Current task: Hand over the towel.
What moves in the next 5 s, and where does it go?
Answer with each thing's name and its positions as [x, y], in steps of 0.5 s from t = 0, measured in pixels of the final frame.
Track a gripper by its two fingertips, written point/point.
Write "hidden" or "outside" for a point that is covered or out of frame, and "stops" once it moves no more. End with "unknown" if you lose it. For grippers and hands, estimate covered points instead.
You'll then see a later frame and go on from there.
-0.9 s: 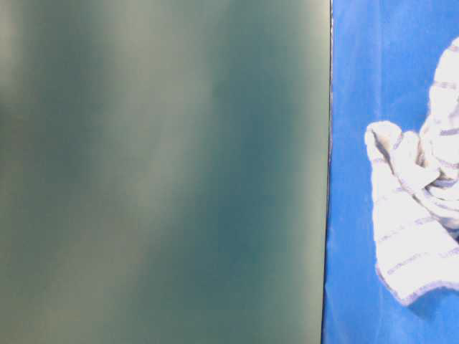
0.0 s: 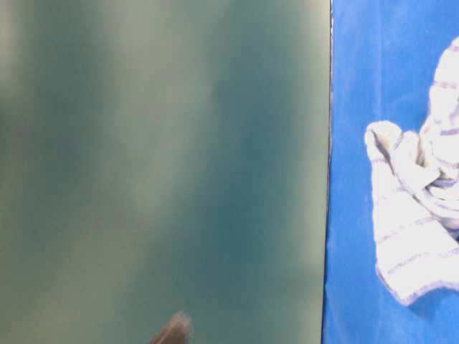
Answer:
white towel with blue stripes: [426, 191] [426, 191] [427, 175] [326, 180] [180, 225] [141, 235] [140, 241] [142, 262] [143, 278] [164, 276] [137, 137]
left gripper: outside [409, 247]/[374, 245] [444, 236]/[419, 230] [297, 228]/[285, 226] [114, 276]/[108, 276] [72, 288]/[67, 288] [70, 288]/[64, 288] [68, 290]/[62, 290] [67, 292]/[61, 291] [62, 308]/[55, 307] outside
right gripper: outside outside outside outside outside [100, 5]/[119, 2] [143, 164]/[159, 156] [159, 245]/[168, 236] [162, 273]/[165, 267] [170, 259]/[172, 253] [127, 98]/[130, 92]

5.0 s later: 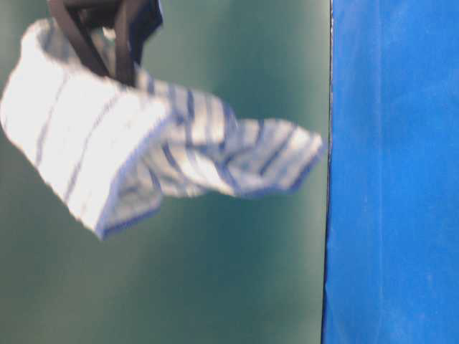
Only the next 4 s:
white towel with blue stripes: [136, 133] [172, 120] [393, 172] [402, 172] [404, 171] [407, 171] [417, 176] stops
right gripper: [126, 93]/[129, 87] [160, 77]/[162, 72] [392, 132]/[386, 133] [415, 129]/[403, 131] [393, 122]/[379, 124] [254, 90]/[253, 89] [112, 36]/[123, 32] [91, 13]/[102, 9] outside

